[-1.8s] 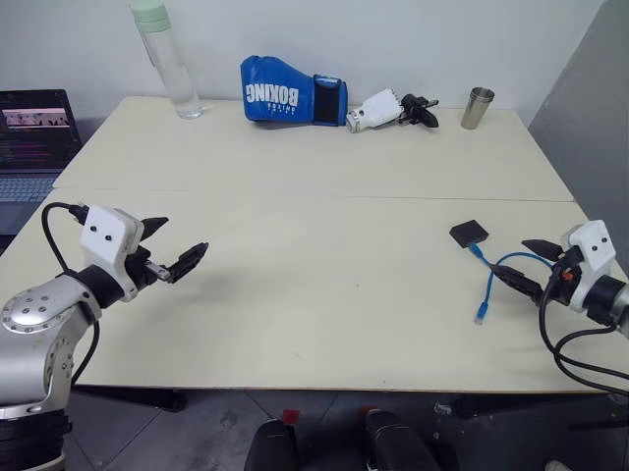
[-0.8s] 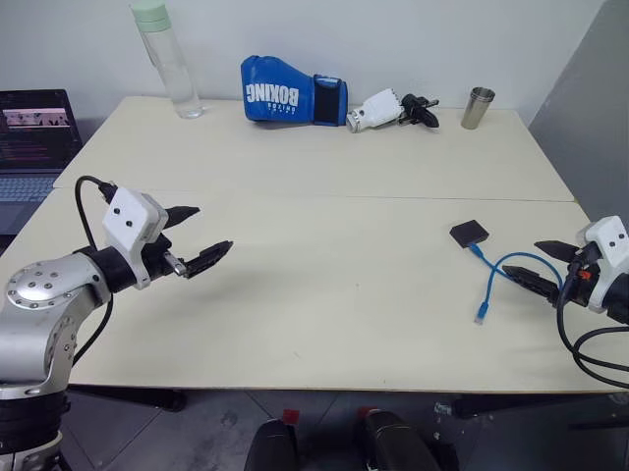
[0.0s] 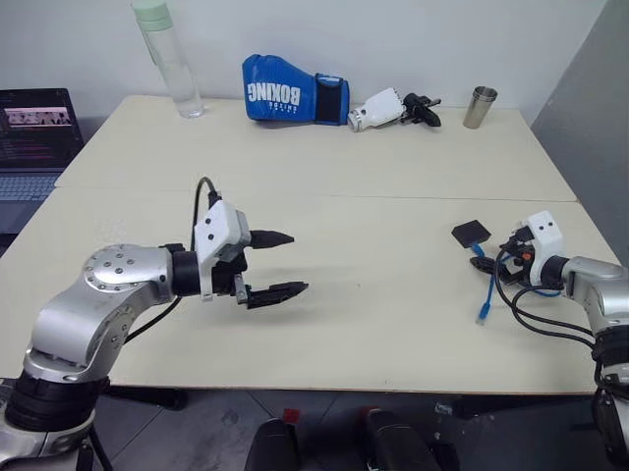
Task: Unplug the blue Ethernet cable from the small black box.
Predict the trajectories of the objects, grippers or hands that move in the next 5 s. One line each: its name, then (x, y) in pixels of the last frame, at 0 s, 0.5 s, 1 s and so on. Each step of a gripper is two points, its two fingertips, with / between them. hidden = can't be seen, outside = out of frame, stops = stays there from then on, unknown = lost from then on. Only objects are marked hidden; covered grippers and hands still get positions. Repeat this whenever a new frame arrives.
small black box: (469, 234) (469, 234) (456, 236) (373, 229) (322, 228) (308, 232) (306, 235) (306, 240) (311, 245) stops
blue Ethernet cable: (512, 278) (512, 278) (505, 278) (439, 242) (401, 229) (391, 230) (389, 230) (388, 231) (392, 238) stops
left gripper: (294, 239)/(309, 285) (326, 245)/(334, 292) (319, 243)/(328, 287) (308, 238)/(321, 271) (310, 230)/(321, 253) (316, 231)/(322, 243) (317, 236)/(321, 242) (317, 242)/(320, 248) (319, 251)/(320, 257) stops
right gripper: (498, 246)/(469, 259) (489, 245)/(468, 255) (470, 252)/(465, 256) (393, 234)/(393, 241) (347, 228)/(349, 236) (335, 231)/(337, 239) (332, 231)/(336, 243) (339, 239)/(343, 263) (340, 245)/(339, 272) (332, 245)/(327, 271) (327, 248)/(323, 275)

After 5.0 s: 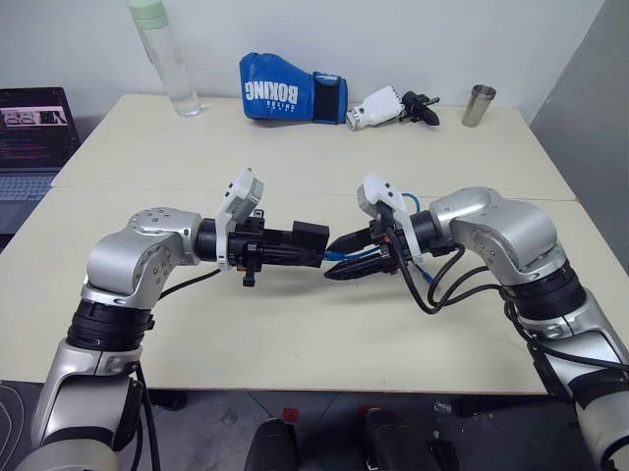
small black box: (310, 244) (310, 245) (309, 246) (309, 249) (300, 248) (293, 246) (280, 229) (242, 196) (233, 213) stops
blue Ethernet cable: (391, 242) (390, 244) (389, 245) (392, 247) (417, 255) (432, 260) stops
left gripper: (317, 252)/(318, 259) (317, 253)/(318, 260) (317, 254)/(318, 261) (316, 257)/(317, 264) (308, 256)/(309, 263) (302, 253)/(303, 260) (289, 234)/(291, 239) (240, 195)/(252, 198) (220, 209)/(250, 211) (202, 220)/(241, 226) (195, 221)/(235, 237)
right gripper: (327, 248)/(323, 275) (328, 248)/(324, 269) (327, 252)/(323, 265) (330, 259)/(326, 267) (364, 266)/(360, 273) (391, 248)/(383, 267) (389, 235)/(379, 265) (335, 198)/(320, 234) (330, 202)/(313, 236) (333, 207)/(316, 241) (355, 213)/(339, 248)

